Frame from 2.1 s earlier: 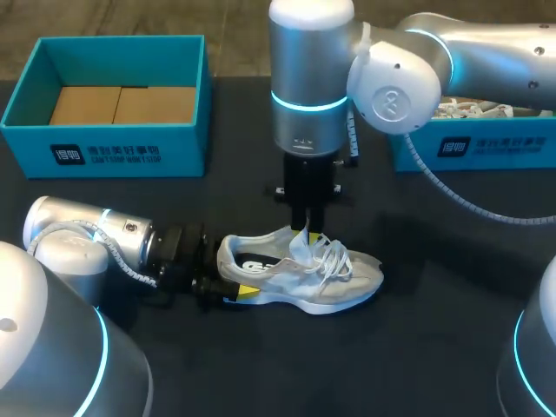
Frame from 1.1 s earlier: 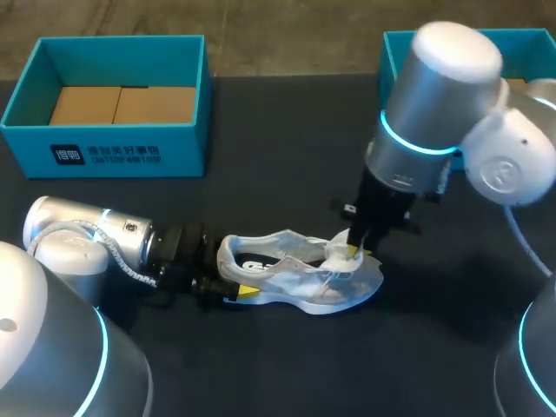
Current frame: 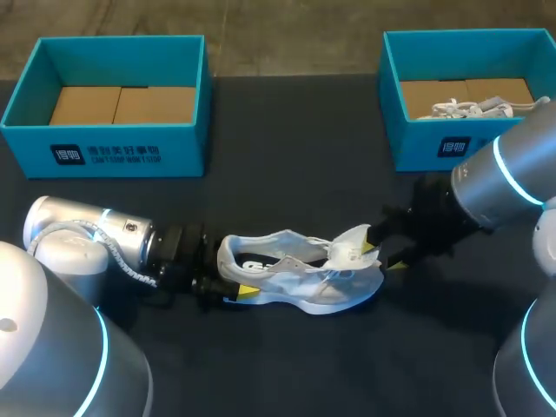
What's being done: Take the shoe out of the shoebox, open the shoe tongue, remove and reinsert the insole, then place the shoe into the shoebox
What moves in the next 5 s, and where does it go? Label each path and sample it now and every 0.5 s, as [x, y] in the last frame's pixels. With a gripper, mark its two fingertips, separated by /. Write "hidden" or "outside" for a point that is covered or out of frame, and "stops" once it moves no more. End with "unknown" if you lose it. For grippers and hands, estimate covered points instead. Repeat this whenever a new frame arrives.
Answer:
robot's right gripper: [363, 252]/[385, 264] [358, 228]/[380, 235] [326, 213]/[326, 213] [300, 214]/[300, 214] [278, 226]/[278, 226] [275, 232]/[275, 232] [268, 244]/[268, 244] [275, 255]/[275, 255] [279, 257]/[279, 257] [285, 267]/[286, 262] [286, 277]/[289, 264]

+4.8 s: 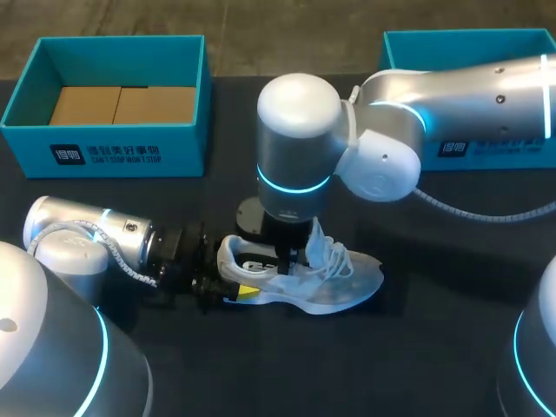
robot's right gripper: [286, 272]/[287, 263] [288, 280]/[291, 266] [289, 284]/[292, 270] [287, 285]/[288, 280] [286, 290]/[286, 290] [286, 284]/[286, 284] [289, 270]/[289, 270] [287, 264]/[289, 257] [284, 273]/[287, 262] [287, 277]/[292, 261] [287, 283]/[292, 267]

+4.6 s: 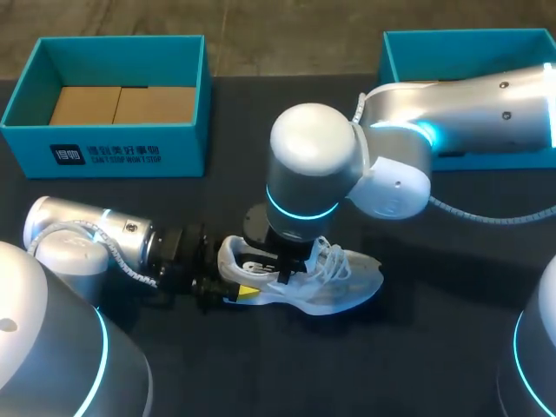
robot's right gripper: [287, 278]/[292, 262] [286, 285]/[292, 268] [288, 287]/[289, 285] [287, 287]/[288, 285] [293, 282]/[293, 281] [299, 268]/[299, 268] [294, 258]/[294, 258] [279, 260]/[284, 242] [274, 241]/[277, 226] [269, 230]/[269, 224] [266, 227]/[266, 227]

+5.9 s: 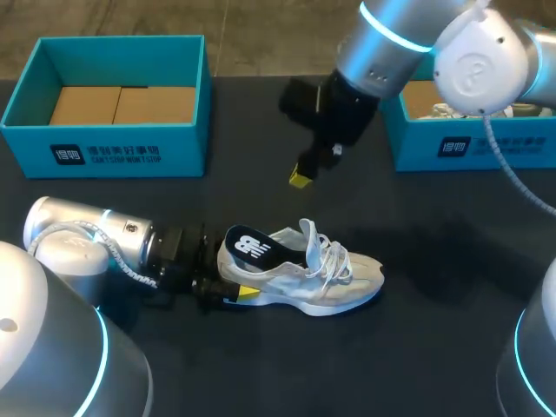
robot's right gripper: [297, 184]/[297, 184] [305, 170]/[305, 170] [287, 189]/[287, 189] [281, 192]/[282, 190] [278, 210]/[279, 196] [265, 227]/[265, 213] [257, 237]/[256, 225] [258, 249]/[256, 240] [254, 252]/[253, 246] [260, 254]/[260, 250] [254, 239]/[254, 238]

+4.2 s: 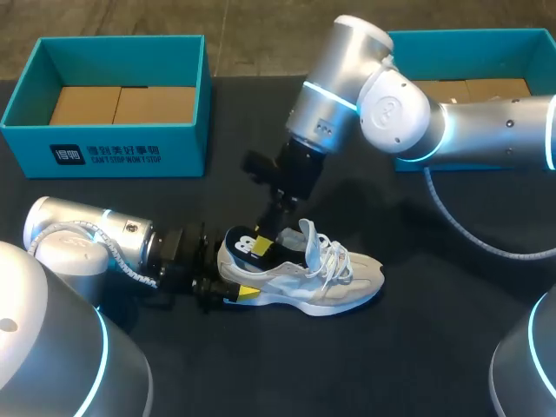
black insole: [294, 267] [291, 265] [283, 255] [278, 246] [273, 236] [268, 227] [262, 212] [262, 185] [277, 153] [290, 136] [302, 122]
robot's right gripper: [257, 254]/[256, 248] [258, 248]/[258, 248] [254, 238]/[253, 237] [258, 250]/[257, 245] [254, 241]/[254, 240] [252, 207]/[252, 207] [253, 204]/[253, 203] [244, 165]/[244, 164] [264, 120]/[264, 120] [272, 111]/[272, 111] [287, 91]/[287, 90]

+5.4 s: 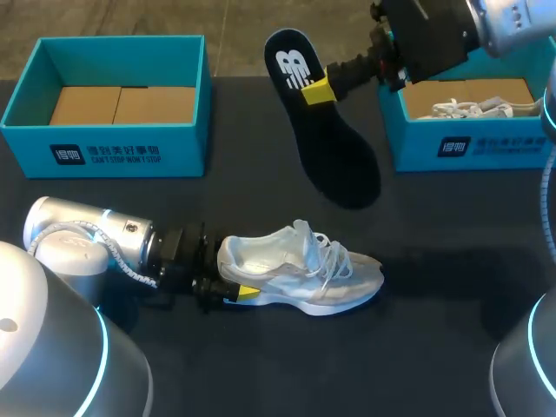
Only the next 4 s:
white sneaker: [300, 275] [300, 275] [300, 275] [300, 275] [300, 275] [300, 275] [298, 274] [292, 272] [281, 271]
black insole: [324, 122] [339, 101] [360, 135] [373, 129] [400, 142] [401, 143] [401, 144] [402, 149] [404, 160]
robot's left gripper: [263, 259]/[259, 291] [263, 259]/[259, 291] [263, 259]/[259, 291] [263, 259]/[259, 291] [263, 259]/[259, 291] [263, 260]/[258, 293] [260, 260]/[254, 296] [251, 261]/[243, 299] [240, 263]/[233, 299]
robot's right gripper: [305, 97]/[305, 96] [329, 72]/[329, 71] [350, 103]/[350, 102] [370, 95]/[370, 94] [399, 107]/[399, 106] [401, 110]/[401, 109] [401, 110]/[401, 109] [401, 110]/[401, 110] [403, 125]/[403, 124]

